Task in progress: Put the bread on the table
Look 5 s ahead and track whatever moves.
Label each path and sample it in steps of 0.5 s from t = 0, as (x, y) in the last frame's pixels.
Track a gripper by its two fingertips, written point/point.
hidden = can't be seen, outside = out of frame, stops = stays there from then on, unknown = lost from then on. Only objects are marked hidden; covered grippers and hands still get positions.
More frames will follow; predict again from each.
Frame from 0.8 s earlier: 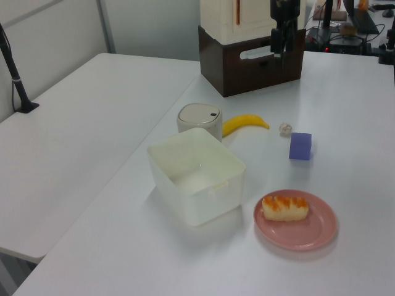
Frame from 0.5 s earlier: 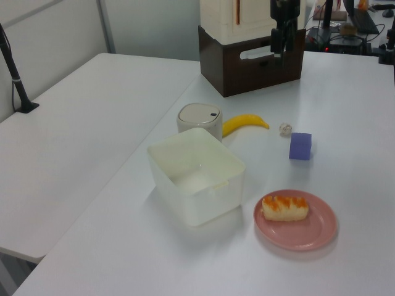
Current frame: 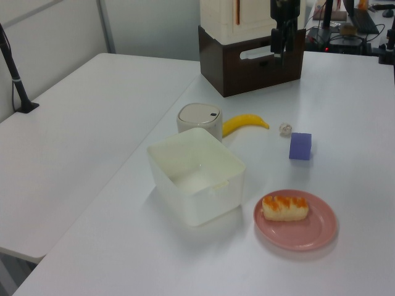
bread with orange topping: (285, 208) (285, 208) (285, 208) (285, 208) (285, 208) (285, 208) (285, 207) (285, 207) (285, 207) (285, 210) (282, 193)
gripper: (290, 52)/(280, 65) (289, 53)/(280, 66) (281, 88)/(275, 101) (281, 149)/(278, 169) (285, 184)/(284, 206) (278, 200)/(276, 220) (275, 149)/(273, 165) (281, 160)/(280, 179) (288, 191)/(287, 213) (288, 204)/(288, 221) (287, 196)/(287, 210)

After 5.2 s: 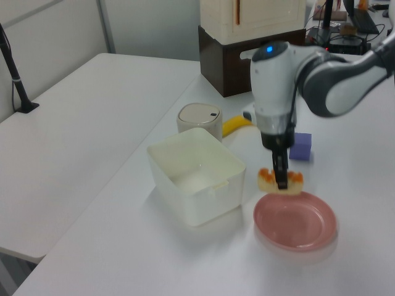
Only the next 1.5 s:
bread with orange topping: (280, 182) (272, 142) (277, 155) (278, 157)
gripper: (283, 177)/(284, 190) (276, 137)/(275, 149) (275, 122)/(273, 140) (283, 70)/(277, 85)

